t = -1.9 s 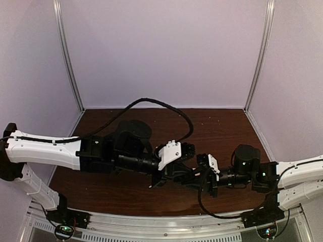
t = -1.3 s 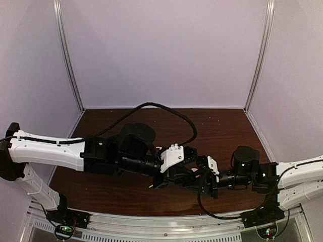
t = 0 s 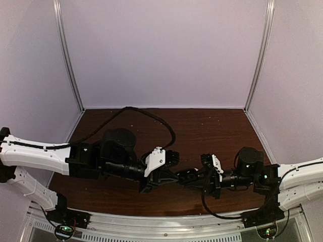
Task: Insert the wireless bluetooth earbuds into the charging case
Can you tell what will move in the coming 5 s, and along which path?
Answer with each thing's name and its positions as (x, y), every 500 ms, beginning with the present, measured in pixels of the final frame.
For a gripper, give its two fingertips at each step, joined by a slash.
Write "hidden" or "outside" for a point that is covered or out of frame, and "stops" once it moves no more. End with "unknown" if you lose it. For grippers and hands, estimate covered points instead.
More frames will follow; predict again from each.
black earbud charging case: (187, 176) (187, 176) (187, 176) (187, 176) (187, 175) (185, 175) (185, 177) (185, 178) (184, 173) (182, 151) (183, 141)
robot's left gripper: (177, 178)/(177, 180) (180, 177)/(180, 177) (183, 177)/(183, 177) (180, 171)/(181, 177) (173, 160)/(175, 181) (177, 169)/(179, 191) (181, 172)/(181, 189) (182, 175)/(182, 191) (166, 151)/(173, 181) (139, 130)/(156, 149) (137, 133)/(155, 151)
robot's right gripper: (185, 186)/(185, 180) (185, 186)/(185, 180) (185, 188)/(185, 182) (185, 186)/(185, 180) (185, 186)/(185, 180) (184, 185)/(184, 179) (184, 186)/(183, 180) (184, 185)/(183, 180) (184, 181)/(184, 175) (182, 151)/(184, 149) (180, 139)/(183, 139)

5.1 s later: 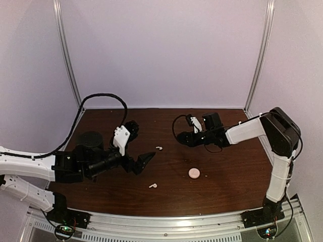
black earbud charging case: (183, 138) (182, 143) stops
round pink charging case: (194, 173) (194, 173) (194, 173) (194, 173) (194, 173) (193, 174) (191, 177) (190, 178) (190, 178) (183, 181) (172, 182)
robot's left gripper: (137, 135)/(154, 153) (133, 134)/(151, 151) (130, 132)/(147, 147) (133, 137)/(149, 152) (142, 143)/(155, 160) (144, 143)/(156, 162) (146, 142)/(158, 160) (147, 144)/(159, 161) (142, 149)/(153, 166) (139, 157)/(147, 176) (151, 178)/(152, 199)
robot's right gripper: (181, 140)/(184, 139) (179, 141)/(184, 141) (184, 141)/(194, 140) (189, 162)/(199, 157) (190, 172)/(200, 164) (186, 177)/(195, 169) (181, 184)/(192, 174) (186, 183)/(197, 175) (185, 182)/(193, 176) (178, 184)/(183, 178) (168, 186)/(170, 179)

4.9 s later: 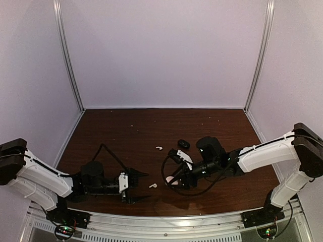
round pink charging case: (172, 181) (167, 189) (163, 197) (163, 200) (165, 198) (165, 185) (169, 188) (170, 188) (169, 182) (169, 162) (170, 152)
robot's left gripper: (148, 175)/(150, 196) (157, 179)/(157, 199) (161, 185)/(160, 201) (163, 196)/(162, 202) (165, 197)/(163, 203) (164, 183)/(163, 189) (167, 186)/(167, 192) (168, 187)/(168, 192) (159, 166)/(159, 186) (154, 159)/(155, 175) (164, 154)/(164, 167)
robot's right gripper: (169, 185)/(171, 178) (165, 193)/(165, 186) (162, 202)/(160, 195) (162, 204)/(160, 198) (166, 196)/(162, 183) (177, 192)/(175, 175) (175, 193)/(175, 183) (172, 192)/(172, 185) (172, 186)/(172, 181) (174, 160)/(175, 156) (173, 153)/(174, 149)

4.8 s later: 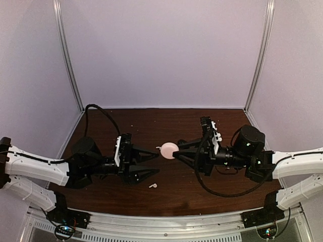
round pink charging case: (170, 151) (170, 153) (171, 155) (175, 163) (174, 173) (174, 179) (175, 180) (177, 176) (180, 168) stops
robot's left gripper: (158, 155)/(159, 170) (167, 154)/(167, 165) (171, 156)/(171, 161) (173, 162)/(173, 168) (172, 173)/(171, 178) (171, 180)/(170, 185) (173, 181)/(173, 186) (173, 178)/(172, 185) (167, 164)/(167, 176) (174, 160)/(173, 170) (177, 164)/(176, 169)
robot's right gripper: (174, 153)/(174, 149) (174, 154)/(174, 150) (175, 157)/(175, 153) (183, 165)/(185, 150) (183, 178)/(184, 166) (178, 183)/(179, 173) (176, 187)/(177, 177) (176, 184)/(176, 179) (180, 173)/(180, 168) (178, 170)/(179, 165) (178, 171)/(179, 166)

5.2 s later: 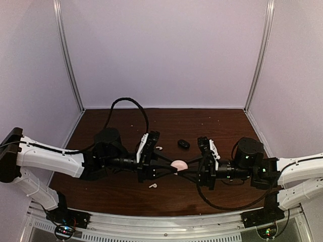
robot's left gripper: (177, 165)/(176, 170) (179, 167)/(178, 172) (178, 169)/(178, 174) (179, 170)/(178, 175) (179, 170)/(178, 175) (179, 168)/(178, 173) (179, 164)/(178, 175) (178, 161)/(178, 171) (177, 155)/(177, 165) (176, 155)/(176, 167) (179, 161)/(180, 172)
robot's right gripper: (178, 172)/(179, 166) (179, 181)/(180, 171) (178, 181)/(178, 173) (176, 181)/(177, 174) (176, 180)/(176, 175) (176, 178)/(176, 173) (176, 178)/(176, 173) (176, 177)/(176, 172) (176, 178)/(177, 173) stops

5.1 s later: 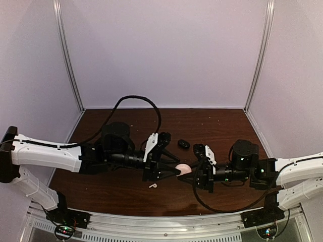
round pink charging case: (183, 170) (186, 171) (190, 172) (194, 170) (198, 168) (199, 168) (198, 169) (198, 168) (198, 167) stops
white earbud: (153, 186) (153, 186) (153, 186) (153, 186) (153, 186) (153, 186) (153, 186) (151, 187) (121, 183) (89, 178) (89, 178)
robot's left gripper: (179, 161)/(180, 172) (176, 153)/(178, 163) (161, 143)/(164, 158) (150, 169)/(155, 178) (155, 178)/(158, 185) (156, 183)/(158, 188) (155, 184)/(157, 188) (154, 185)/(155, 188) (155, 177)/(156, 179) (121, 160)/(129, 164) (92, 169)/(101, 166)
robot's right gripper: (178, 178)/(178, 173) (178, 180)/(178, 175) (186, 182)/(186, 177) (189, 179)/(189, 174) (193, 179)/(194, 173) (194, 179)/(194, 173) (193, 179)/(194, 174) (193, 179)/(193, 173) (193, 176)/(194, 171) (192, 175)/(193, 170) (191, 174)/(192, 169)

